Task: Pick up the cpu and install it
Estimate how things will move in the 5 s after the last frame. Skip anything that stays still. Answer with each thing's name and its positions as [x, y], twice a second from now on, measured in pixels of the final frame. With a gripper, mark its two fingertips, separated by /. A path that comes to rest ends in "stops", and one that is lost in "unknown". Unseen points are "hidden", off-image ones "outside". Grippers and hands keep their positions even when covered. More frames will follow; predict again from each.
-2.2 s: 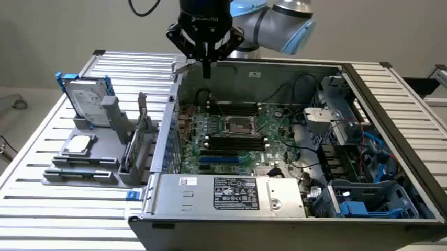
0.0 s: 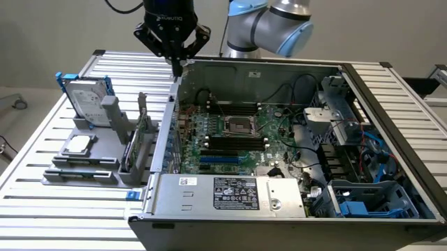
gripper: [179, 75]/[178, 75] [168, 75]/[167, 75] [157, 75]/[156, 75] [146, 75]/[146, 75] [136, 75]/[135, 75] [125, 74]/[125, 74] [115, 74]/[115, 74] [104, 73]/[104, 73] [94, 73]/[94, 73] [84, 73]/[83, 72] [73, 73]/[73, 73]

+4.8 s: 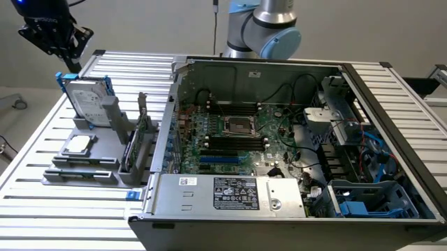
gripper: [77, 72]/[77, 72] [70, 73]/[70, 73] [69, 74]/[69, 74] [69, 76]/[69, 76] [68, 77]/[68, 77] [66, 80]/[66, 80] [65, 83]/[65, 83] [64, 87]/[64, 87] stops

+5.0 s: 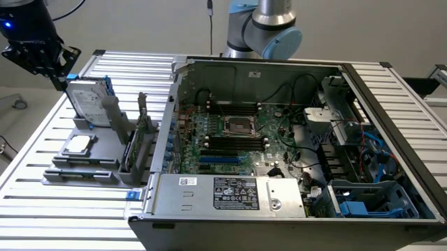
gripper: [64, 90]/[63, 90] [64, 90]/[63, 90] [67, 90]/[60, 90] [72, 90]/[54, 90] [73, 92]/[48, 91] [71, 96]/[47, 95] [71, 100]/[47, 99] [71, 105]/[47, 104] [72, 111]/[48, 110] [73, 115]/[49, 115] [75, 119]/[51, 119]

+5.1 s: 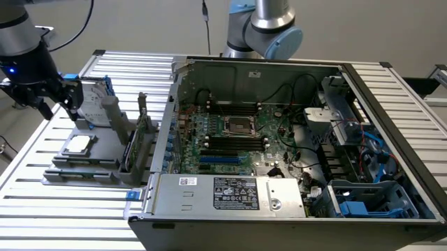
gripper: [75, 120]/[52, 119] [78, 123]/[55, 123] [80, 126]/[58, 126] [82, 129]/[60, 129] [84, 132]/[61, 131] [85, 134]/[63, 134] [87, 137]/[65, 136] [88, 140]/[66, 140] [89, 143]/[67, 143] stops

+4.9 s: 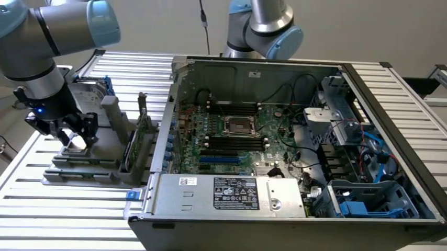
square silver cpu: [78, 144] [78, 144] [78, 144] [78, 144] [78, 144] [78, 144] [78, 144] [76, 140] [74, 135] [70, 128] [66, 121]
gripper: [90, 145]/[69, 145] [90, 145]/[69, 145] [91, 146]/[70, 146] [91, 146]/[70, 146] [91, 147]/[70, 146] [90, 147]/[72, 146] [90, 146]/[71, 146] [88, 143]/[69, 142] [84, 137]/[65, 136] [80, 131]/[60, 130] [78, 124]/[57, 123]

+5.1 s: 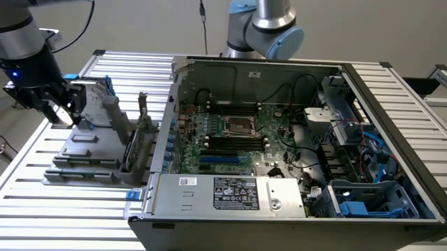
square silver cpu: [66, 120] [69, 113] [73, 105] [80, 97] [88, 92] [98, 88] [110, 87] [122, 86] [133, 84] [145, 82] [152, 81]
gripper: [78, 123]/[57, 121] [81, 116]/[59, 114] [87, 108]/[65, 107] [94, 100]/[71, 99] [103, 94]/[79, 92] [114, 92]/[90, 90] [126, 91]/[102, 89] [137, 89]/[113, 88] [148, 88]/[124, 86] [159, 86]/[136, 84] [171, 84]/[147, 83]

